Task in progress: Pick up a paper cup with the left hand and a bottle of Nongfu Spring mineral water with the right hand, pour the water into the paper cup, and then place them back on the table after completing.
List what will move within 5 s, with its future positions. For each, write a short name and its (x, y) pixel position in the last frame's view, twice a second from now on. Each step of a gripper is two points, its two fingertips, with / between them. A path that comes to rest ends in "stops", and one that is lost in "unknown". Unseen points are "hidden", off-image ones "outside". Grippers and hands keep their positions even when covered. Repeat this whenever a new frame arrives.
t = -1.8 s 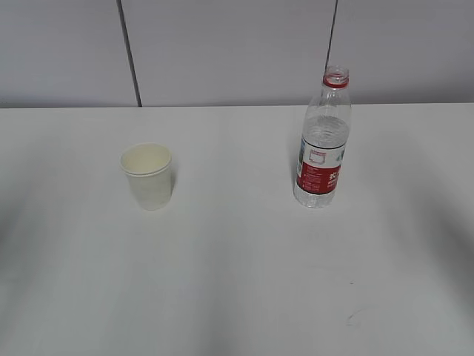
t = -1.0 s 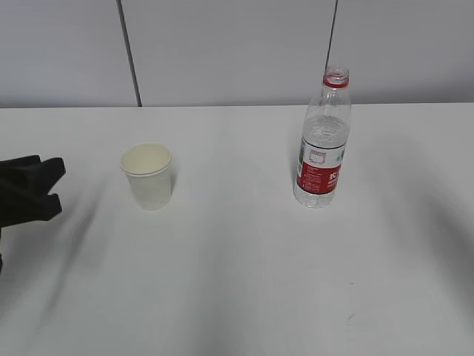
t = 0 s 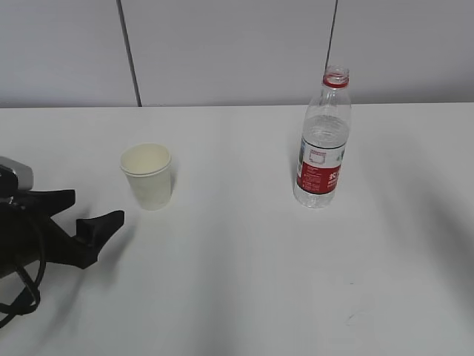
robot's left gripper: (81, 199)/(114, 214) (127, 183)/(160, 197) (146, 169)/(174, 179) (154, 171)/(173, 178) (157, 172)/(174, 179) stops
robot's right gripper: outside outside outside outside outside (423, 105)/(470, 103) (391, 127)/(433, 120) (357, 168)/(392, 163) (342, 168)/(376, 159) (327, 154)/(362, 145) (304, 154)/(336, 146)

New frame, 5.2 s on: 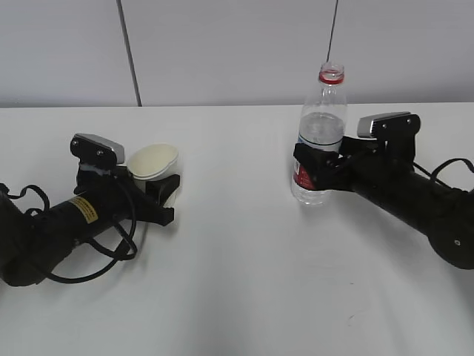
white paper cup: (155, 177) (155, 177) (167, 185) (175, 190) (204, 205) (208, 205) (210, 193) (227, 186) (240, 190) (248, 195) (250, 197)
clear water bottle with red label: (320, 139) (319, 137) (319, 136) (318, 137) (318, 137) (317, 137) (320, 133) (316, 133) (312, 135) stops
robot's left gripper: (159, 173)/(175, 180) (159, 173)/(175, 180) (172, 180)/(187, 189) (179, 185)/(194, 195) (210, 199)/(224, 211) (213, 201)/(227, 212) (218, 185)/(232, 196) (231, 180)/(245, 191) (253, 188)/(267, 201) (256, 189)/(269, 202) (259, 191)/(272, 204)
robot's right gripper: (300, 150)/(331, 142) (303, 147)/(327, 141) (303, 148)/(326, 143) (304, 149)/(325, 144) (305, 150)/(326, 141) (304, 151)/(322, 142) (311, 150)/(329, 139) (309, 147)/(326, 132) (310, 149)/(325, 130) (311, 151)/(323, 128) (315, 148)/(325, 124)

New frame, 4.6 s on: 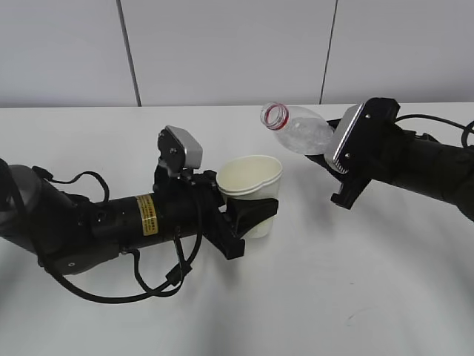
clear water bottle with red label: (311, 136) (311, 133) (312, 131) (314, 129) (316, 125) (316, 123) (316, 121) (317, 121) (318, 120) (321, 117) (321, 116)
robot's right gripper: (312, 150)/(323, 127) (316, 146)/(325, 122) (319, 139)/(327, 114) (322, 137)/(329, 112) (319, 134)/(325, 109) (319, 131)/(325, 106) (322, 127)/(327, 101) (323, 126)/(327, 101) (324, 125)/(327, 100) (326, 121)/(330, 96) (327, 120)/(331, 95)

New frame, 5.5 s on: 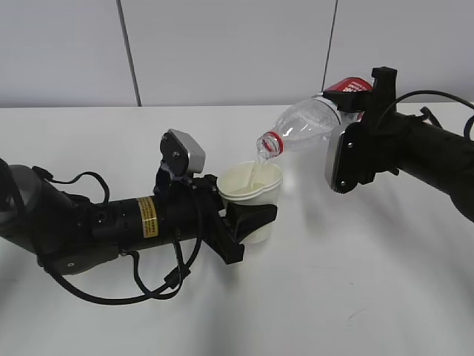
white paper cup: (250, 202) (250, 201) (250, 201) (248, 198) (247, 196) (245, 193) (236, 187) (213, 176) (185, 161) (156, 145) (144, 150)
clear water bottle with red label: (321, 116) (321, 115) (321, 113) (321, 113) (324, 107) (331, 100) (340, 99) (342, 103) stops
robot's left gripper: (258, 196)/(272, 210) (258, 196)/(272, 210) (258, 196)/(271, 209) (256, 192)/(270, 205) (255, 191)/(269, 204) (253, 188)/(267, 200) (247, 184)/(262, 195) (224, 178)/(238, 188) (200, 161)/(216, 169) (160, 144)/(177, 149) (147, 142)/(165, 147)
robot's right gripper: (327, 120)/(331, 95) (327, 118)/(331, 93) (327, 118)/(331, 92) (326, 118)/(333, 92) (324, 119)/(337, 95) (328, 113)/(348, 95) (327, 113)/(348, 105) (327, 114)/(348, 111) stops

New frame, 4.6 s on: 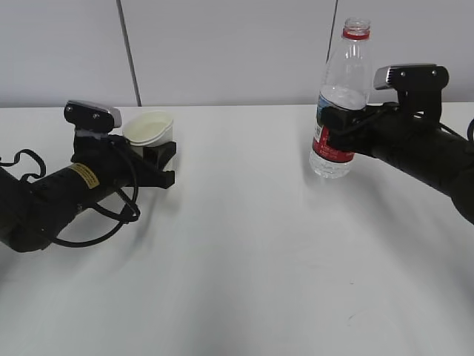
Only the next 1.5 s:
white paper cup: (150, 142) (143, 152) (139, 159) (139, 161)
robot's left gripper: (154, 141)/(172, 146) (146, 148)/(164, 153) (143, 158)/(161, 162) (140, 158)/(163, 163)

